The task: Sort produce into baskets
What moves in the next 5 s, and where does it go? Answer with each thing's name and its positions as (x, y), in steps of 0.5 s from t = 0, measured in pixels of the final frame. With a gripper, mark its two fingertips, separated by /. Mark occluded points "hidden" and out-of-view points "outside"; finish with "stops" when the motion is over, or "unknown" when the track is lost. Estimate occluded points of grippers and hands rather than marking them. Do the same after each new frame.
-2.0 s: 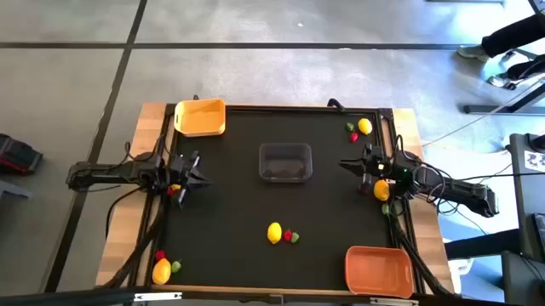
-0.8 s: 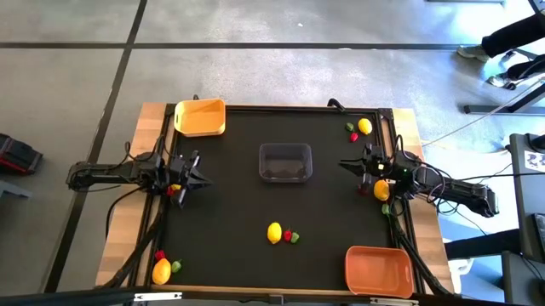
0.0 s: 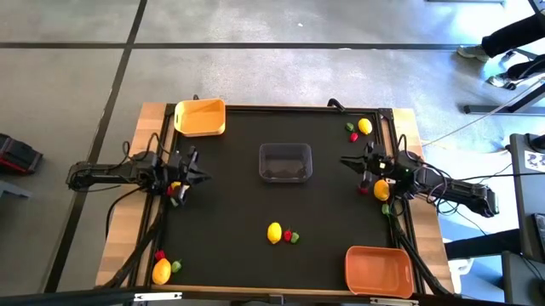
left gripper: (212, 176)/(212, 178) (211, 157)/(211, 158) (209, 144)/(210, 145) (207, 140)/(208, 141) stops
right gripper: (341, 156)/(339, 161) (345, 145)/(343, 149) (350, 138)/(347, 141) (351, 135)/(348, 139) (352, 133)/(349, 137) (358, 125)/(354, 128) (361, 122)/(356, 128) (361, 123)/(355, 130) (357, 126)/(352, 135) (355, 129)/(350, 139) (355, 132)/(350, 142)

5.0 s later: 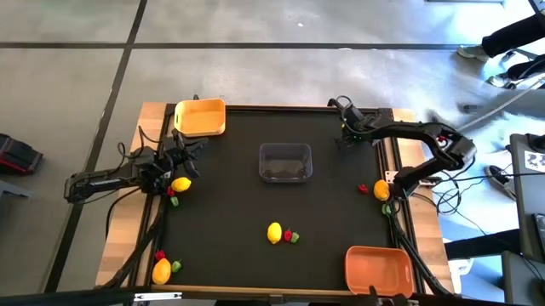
small red toy pepper: hidden hidden hidden hidden (309, 144) (298, 154) (294, 164) (285, 171) stops
right gripper: (355, 132)/(350, 142) (355, 133)/(352, 140) (353, 132)/(350, 139) (331, 134)/(329, 141) (308, 141)/(306, 147) (298, 147)/(296, 155) (297, 150)/(294, 160) (305, 147)/(301, 158) (324, 137)/(321, 147) (338, 127)/(334, 136) (346, 121)/(340, 130)

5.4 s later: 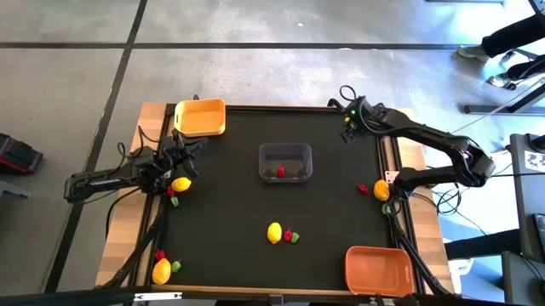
yellow lemon: hidden hidden hidden (364, 126) (364, 126) (364, 127) (352, 121) (340, 115) (313, 117) (297, 119) (289, 126)
left gripper: (208, 139)/(209, 141) (208, 139)/(209, 141) (208, 139)/(209, 141) (208, 139)/(209, 141) (208, 139)/(209, 141) (208, 139)/(209, 141) (207, 137)/(210, 143) (205, 136)/(211, 144) (205, 134)/(213, 147) (213, 132)/(218, 146) (229, 132)/(231, 150)
right gripper: (352, 116)/(346, 126) (361, 116)/(353, 128) (365, 116)/(357, 131) (367, 118)/(360, 133) (367, 119)/(361, 133) (367, 121)/(362, 133) (354, 115)/(348, 126) (341, 109)/(335, 120) (314, 110)/(308, 123) (298, 112)/(291, 126) (291, 119)/(285, 134)

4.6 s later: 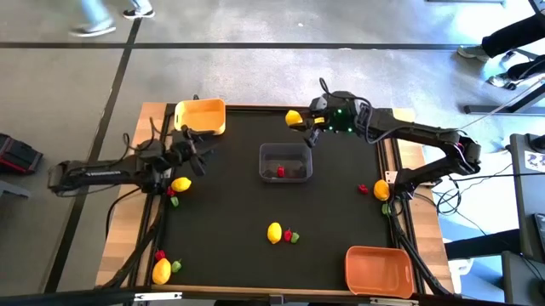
yellow lemon: (294, 119) (288, 128) (278, 139) (268, 150) (267, 152) (267, 153) (267, 153) (257, 143) (237, 120) (221, 110) (214, 114)
left gripper: (215, 132)/(220, 145) (233, 132)/(234, 151) (248, 136)/(250, 153) (263, 139)/(264, 156) (269, 142)/(269, 158) (270, 144)/(270, 158) (270, 145)/(271, 157) (259, 136)/(262, 146) (236, 114)/(243, 123) (219, 106)/(227, 113) (210, 110)/(218, 118)
right gripper: (295, 112)/(289, 127) (290, 121)/(284, 136) (281, 132)/(275, 147) (272, 142)/(267, 157) (271, 144)/(266, 159) (271, 145)/(266, 160) (281, 141)/(277, 161) (300, 138)/(297, 158) (308, 139)/(306, 156) stops

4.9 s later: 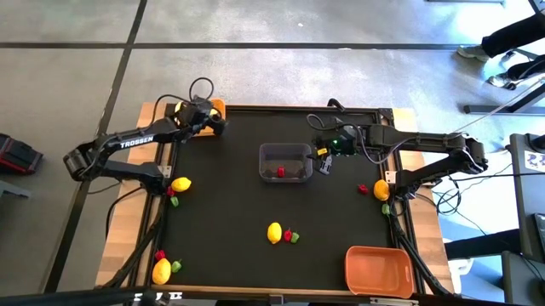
left gripper: (210, 110)/(219, 117) (208, 111)/(217, 119) (206, 110)/(216, 120) (205, 108)/(218, 121) (208, 107)/(221, 121) (211, 127)/(217, 144) (208, 149)/(207, 168) (197, 164)/(194, 182) (190, 171)/(186, 190) (185, 176)/(181, 193) (182, 179)/(179, 192)

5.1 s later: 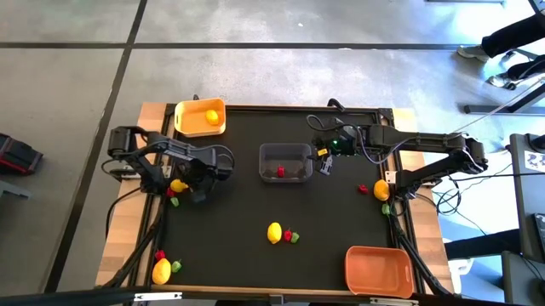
yellow lemon: (179, 185) (184, 181) (196, 164) (210, 136) hidden hidden (203, 128) (204, 126) (205, 125) hidden (205, 125)
left gripper: (181, 179)/(179, 192) (186, 175)/(184, 188) (197, 158)/(197, 170) (209, 130)/(214, 142) (202, 120)/(208, 131) (200, 120)/(206, 131) (199, 119)/(208, 134) (200, 117)/(211, 133) (221, 122)/(229, 138) (245, 142)/(248, 156) (251, 156)/(255, 171)

